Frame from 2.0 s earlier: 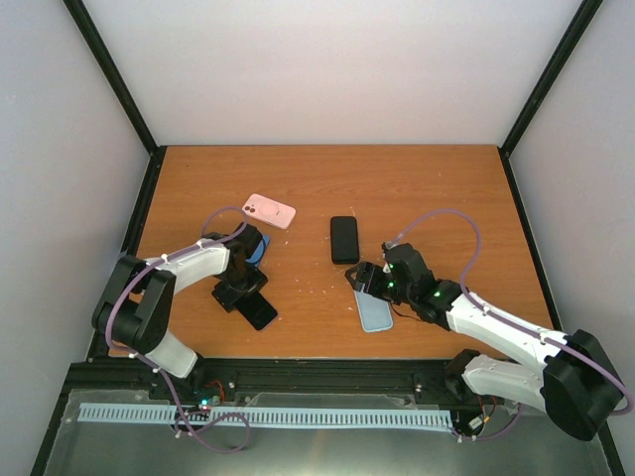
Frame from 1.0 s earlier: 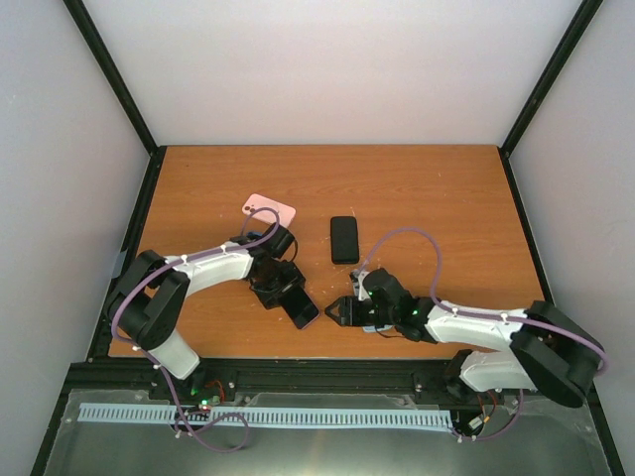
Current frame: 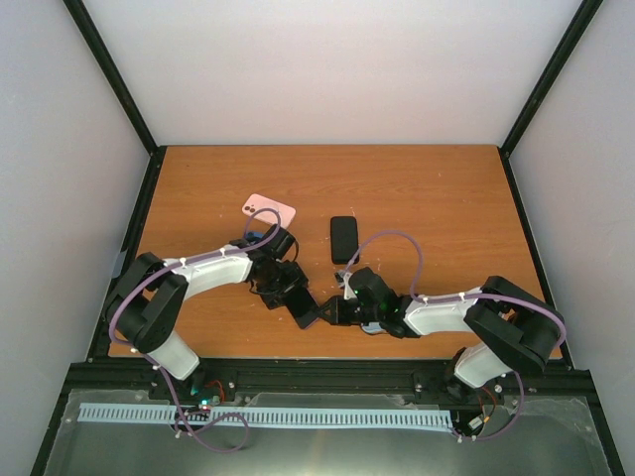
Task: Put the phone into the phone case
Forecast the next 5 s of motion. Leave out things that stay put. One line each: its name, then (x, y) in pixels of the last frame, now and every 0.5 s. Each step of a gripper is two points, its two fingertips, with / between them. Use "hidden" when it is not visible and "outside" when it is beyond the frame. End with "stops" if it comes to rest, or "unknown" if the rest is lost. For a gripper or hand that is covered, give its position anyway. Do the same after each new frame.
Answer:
black-screen phone with purple edge: (299, 302) (323, 294) (370, 295) (371, 296) (354, 295) (343, 295) (336, 296) (336, 298) stops
light blue phone case: (372, 304) (372, 304) (372, 304) (368, 302) (353, 301) (341, 301) (335, 301) stops
robot's left gripper: (285, 303)/(307, 286) (289, 292)/(317, 272) (306, 282)/(331, 271) (316, 282)/(337, 272) (317, 285)/(336, 277) (316, 292)/(333, 284) (319, 293)/(334, 287) (319, 295)/(332, 288) (312, 300)/(326, 292) (311, 298)/(323, 292) (318, 298)/(324, 294)
robot's right gripper: (316, 313)/(318, 313) (333, 310)/(335, 310) (384, 314)/(386, 315) (382, 316)/(384, 317) (366, 315)/(368, 315) (353, 316)/(355, 317) (345, 317)/(347, 318) (339, 320)/(342, 321) (355, 318)/(371, 324) (355, 307)/(370, 312) (333, 299)/(348, 304)

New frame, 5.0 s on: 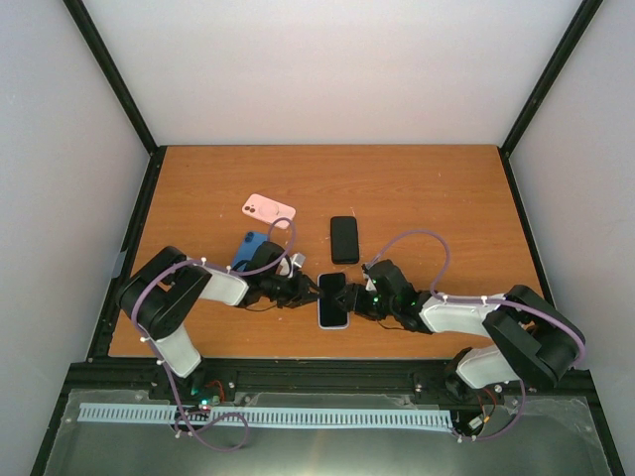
black-screen phone with purple edge: (332, 299) (329, 299) (324, 298) (325, 298) (326, 297) (329, 282) (330, 282) (332, 281) (333, 283) (332, 289) (329, 304)
light blue phone case: (332, 300) (329, 300) (325, 299) (325, 298) (326, 297) (329, 282) (330, 282) (332, 281) (333, 283) (332, 289) (329, 304)
robot's left gripper: (318, 298)/(324, 295) (316, 298)/(323, 294) (315, 300)/(324, 294) (314, 301)/(323, 295) (310, 303)/(322, 295) (318, 281)/(322, 279) (320, 282)/(320, 282) (321, 281)/(321, 280) (322, 281)/(323, 281) (321, 289)/(321, 289) (320, 301)/(320, 302)
robot's right gripper: (332, 299)/(347, 304) (329, 295)/(342, 303) (325, 291)/(333, 298) (331, 297)/(333, 298) (331, 296)/(333, 297) (337, 282)/(339, 282) (338, 285)/(342, 285) (342, 300)/(345, 301) (344, 303)/(345, 304) (349, 291)/(356, 293) (344, 280)/(354, 280)

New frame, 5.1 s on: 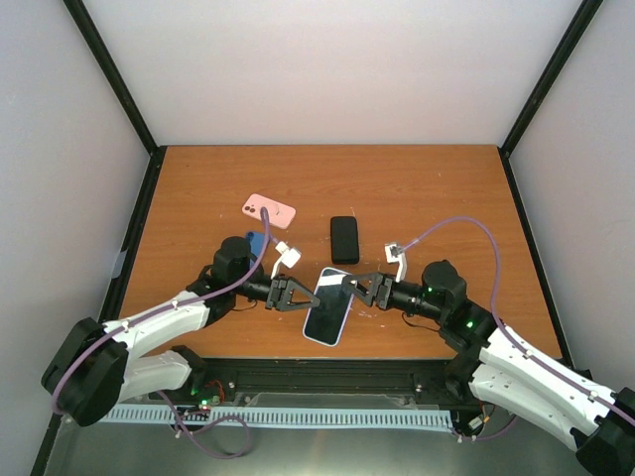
black-screen phone with purple edge: (328, 306) (330, 305) (332, 298) (334, 287) (338, 283) (357, 266) (376, 229) (370, 202) (366, 194) (369, 206) (375, 228)
light blue phone case: (328, 306) (330, 305) (332, 298) (334, 287) (338, 283) (357, 266) (376, 229) (370, 202) (366, 194) (369, 206) (375, 229)
robot's left gripper: (320, 302)/(319, 303) (321, 300)/(322, 300) (321, 293)/(322, 294) (323, 284)/(324, 284) (322, 280)/(325, 281) (293, 263)/(316, 263) (270, 268)/(300, 264) (270, 267)/(299, 264) (269, 271)/(298, 268) (265, 271)/(295, 267) (251, 269)/(283, 261)
robot's right gripper: (343, 279)/(352, 279) (350, 277)/(351, 277) (345, 282)/(355, 284) (342, 291)/(346, 293) (344, 291)/(345, 291) (364, 270)/(367, 271) (380, 234)/(383, 235) (370, 198)/(373, 199) (368, 200)/(371, 201) (370, 206)/(373, 207) (377, 230)/(380, 231)

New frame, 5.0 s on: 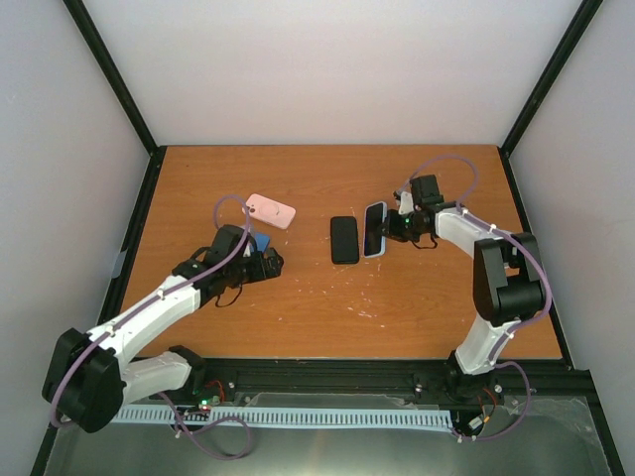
blue phone: (250, 255) (250, 255) (250, 255) (252, 255) (257, 257) (269, 262) (277, 266) (285, 269) (291, 271) (291, 271) (299, 273)
robot's left gripper: (249, 268)/(281, 260) (231, 264)/(262, 251) (229, 260)/(262, 251) (230, 251)/(263, 248) (239, 250)/(270, 248) (259, 258)/(288, 256) (259, 262)/(291, 261) (276, 270)/(306, 272) (274, 262)/(306, 265) (278, 262)/(306, 266) (287, 265)/(312, 266)
robot's right gripper: (378, 232)/(381, 233) (379, 237)/(387, 240) (377, 236)/(401, 244) (378, 241)/(405, 252) (378, 240)/(406, 251) (379, 242)/(406, 253) (380, 242)/(407, 253) (380, 245)/(407, 256) (380, 245)/(407, 257) (380, 246)/(407, 258) (370, 268)/(394, 278)

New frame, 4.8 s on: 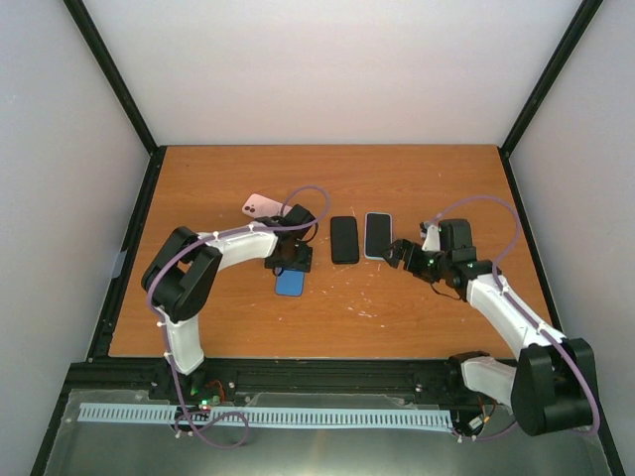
blue phone: (292, 272) (312, 274) (325, 280) (325, 280) (327, 281) (332, 284) (340, 285) (342, 282) (343, 280) (347, 275) (347, 275)
pink phone case: (269, 211) (269, 211) (269, 211) (269, 211) (269, 211) (269, 211) (269, 211) (269, 211) (269, 211) (269, 216) (268, 226)
robot's left gripper: (281, 263)/(306, 266) (304, 269)/(328, 267) (317, 276)/(338, 269) (316, 277)/(337, 269) (317, 278)/(337, 270) (307, 275)/(335, 262) (252, 222)/(278, 202) (264, 193)/(289, 175) (275, 196)/(299, 180) (280, 204)/(305, 191) (276, 237)/(303, 225)
robot's right gripper: (380, 253)/(406, 264) (347, 285)/(367, 290) (336, 294)/(348, 298) (334, 293)/(340, 295) (332, 293)/(335, 294) (338, 297)/(340, 298) (345, 298)/(347, 299) (346, 295)/(348, 295) (349, 293)/(351, 293) (352, 289)/(354, 290) (353, 288)/(355, 289)

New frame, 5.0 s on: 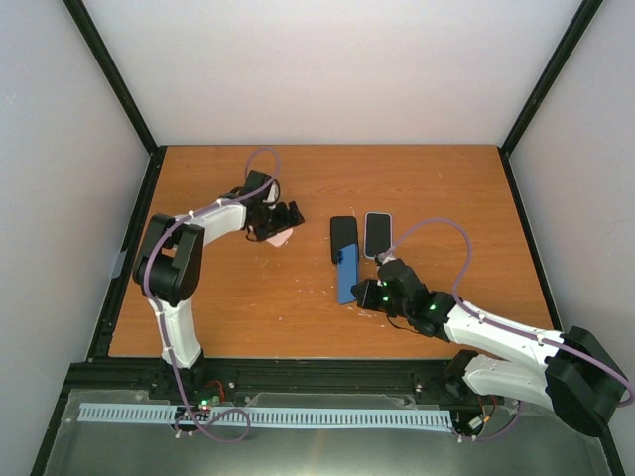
blue phone: (347, 275) (350, 272) (355, 273) (356, 274) (360, 273) (364, 274) (363, 287) (362, 300) (354, 302) (336, 297) (325, 293)
pink phone case: (268, 227) (268, 226) (268, 227) (268, 228) (269, 238) (286, 263) (314, 280) (342, 297) (339, 300) (322, 300) (309, 301)
robot's left gripper: (277, 233)/(303, 221) (254, 243)/(282, 228) (254, 234)/(281, 218) (255, 237)/(283, 221) (256, 242)/(280, 228) (281, 270)/(306, 256) (328, 296)/(350, 287) (334, 307)/(360, 296) (326, 307)/(352, 298) (312, 306)/(336, 296) (296, 302)/(320, 293)
robot's right gripper: (353, 288)/(355, 289) (354, 289)/(356, 289) (359, 288)/(361, 288) (361, 289)/(363, 290) (364, 289)/(366, 289) (369, 290)/(370, 291) (375, 313)/(377, 314) (371, 315)/(372, 316) (365, 314)/(366, 315) (345, 312)/(346, 313) (329, 305)/(331, 305)

